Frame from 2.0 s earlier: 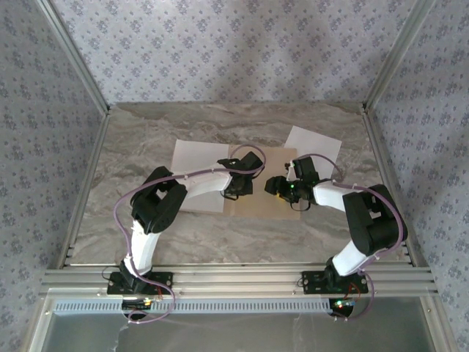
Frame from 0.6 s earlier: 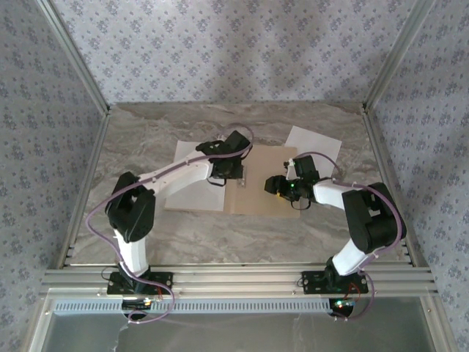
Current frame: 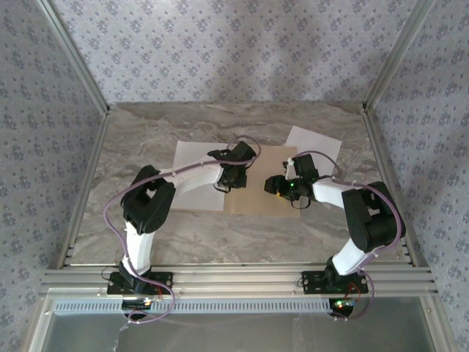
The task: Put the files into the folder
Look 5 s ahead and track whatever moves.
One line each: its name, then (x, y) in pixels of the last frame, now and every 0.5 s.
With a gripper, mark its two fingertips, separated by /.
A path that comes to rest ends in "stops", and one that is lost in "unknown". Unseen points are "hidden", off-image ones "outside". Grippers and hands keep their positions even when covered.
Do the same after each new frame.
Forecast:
tan folder with metal clip: (234, 177) (234, 177) (234, 178) (234, 178) (234, 178) (220, 176) (204, 177) stops
robot's left gripper: (233, 181)/(236, 182) (238, 160)/(241, 160) (235, 157)/(240, 158) (199, 168)/(206, 167) (183, 196)/(189, 194) (168, 197)/(174, 194) (154, 201)/(160, 197) (152, 192)/(158, 188) (160, 171)/(167, 168) (182, 169)/(190, 167) (197, 172)/(204, 170)
robot's right gripper: (265, 188)/(276, 192) (265, 189)/(276, 192) (266, 189)/(276, 193) (266, 190)/(277, 194) (262, 189)/(273, 193) (247, 186)/(258, 188) (232, 182)/(243, 184) (243, 166)/(256, 169) (275, 162)/(287, 167) (274, 173)/(286, 179) (283, 188)/(294, 193)

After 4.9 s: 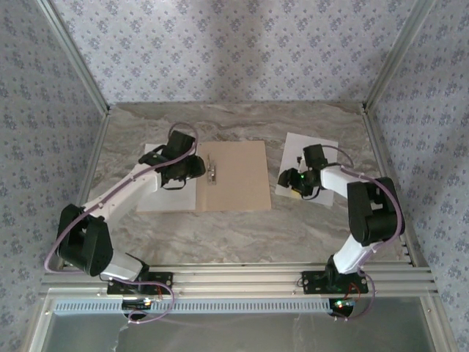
white paper sheet: (309, 169) (309, 178) (309, 182) (309, 182) (309, 182) (309, 182) (308, 181) (307, 180) (306, 179) (303, 177) (301, 175)
robot's left gripper: (194, 170)/(201, 168) (215, 175)/(223, 174) (250, 166)/(263, 166) (273, 173)/(291, 176) (282, 180)/(299, 182) (281, 183)/(299, 185) stops
robot's right gripper: (280, 184)/(292, 189) (285, 202)/(296, 208) (306, 183)/(320, 192) (326, 186)/(338, 198) (324, 189)/(336, 202) (325, 189)/(335, 202) (323, 190)/(332, 202) (320, 189)/(328, 200) (317, 187)/(324, 198) (312, 185)/(319, 196) (306, 184)/(313, 195)

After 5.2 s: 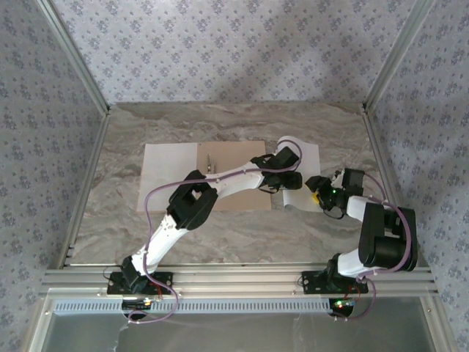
white paper sheet: (300, 175) (299, 176) (294, 175) (287, 167) (282, 155) (278, 149) (277, 149) (276, 142) (275, 138) (275, 142) (275, 144)
robot's left gripper: (283, 185)/(297, 184) (283, 188)/(292, 186) (283, 185)/(289, 182) (277, 177)/(283, 174) (269, 163)/(274, 160) (265, 151)/(271, 149) (262, 152)/(266, 149) (262, 144)/(266, 141) (263, 143)/(267, 140) (258, 145)/(262, 142) (258, 145)/(262, 142)
robot's right gripper: (306, 184)/(312, 194) (303, 179)/(310, 191) (304, 171)/(309, 183) (304, 167)/(306, 181) (302, 160)/(302, 173) (298, 152)/(295, 161) (296, 151)/(292, 157) (293, 145)/(286, 152) (291, 145)/(283, 151) (289, 146)/(283, 150) (286, 147)/(283, 149)

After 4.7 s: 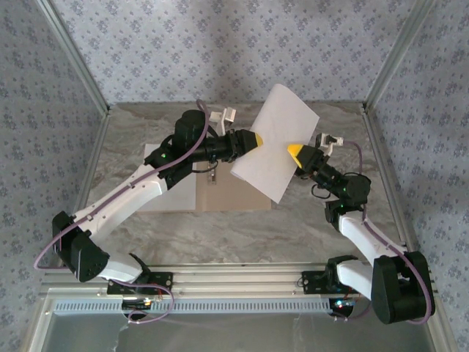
white paper sheet: (276, 143) (275, 144) (275, 145) (268, 153) (268, 154) (269, 156) (253, 153) (229, 156) (232, 172) (236, 172) (237, 173)
robot's left gripper: (258, 145)/(262, 142) (257, 147)/(262, 142) (248, 147)/(257, 140) (229, 145)/(239, 137) (217, 149)/(227, 140) (211, 163)/(223, 153) (182, 185)/(194, 173) (171, 181)/(182, 169) stops
robot's right gripper: (289, 146)/(283, 150) (282, 149)/(282, 150) (279, 155)/(279, 155) (283, 161)/(283, 161) (294, 175)/(294, 175) (286, 168)/(287, 168) (248, 148)/(248, 148) (230, 150)/(230, 150) (244, 173)/(245, 173) (251, 173)/(251, 173) (251, 174)/(251, 174)

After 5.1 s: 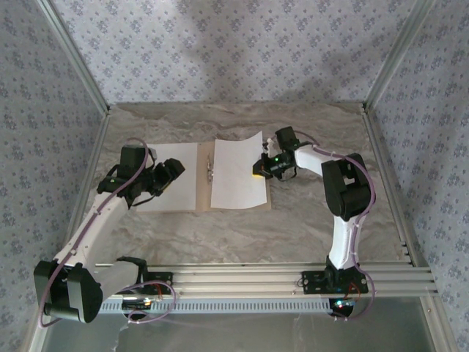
robot's right gripper: (252, 174)/(252, 174) (252, 173)/(253, 173) (249, 173)/(250, 173) (249, 175)/(250, 175) (250, 174)/(250, 174) (250, 174)/(250, 174) (249, 173)/(249, 173) (249, 172)/(249, 172) (247, 171)/(254, 173) (249, 174)/(259, 177) (249, 175)/(262, 178)

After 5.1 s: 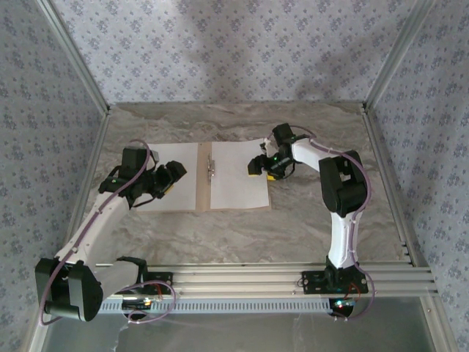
robot's left gripper: (173, 185)/(184, 173) (173, 186)/(185, 174) (173, 186)/(185, 174) (179, 178)/(192, 167) (187, 157)/(202, 149) (196, 145)/(210, 140) (202, 146)/(215, 142) (208, 149)/(219, 145) (212, 151)/(222, 147) (211, 154)/(222, 150) (209, 156)/(220, 152)
robot's right gripper: (249, 175)/(263, 178) (254, 171)/(268, 174) (256, 166)/(271, 168) (256, 158)/(271, 161) (258, 166)/(270, 171) (258, 177)/(268, 183) (256, 182)/(265, 189) stops

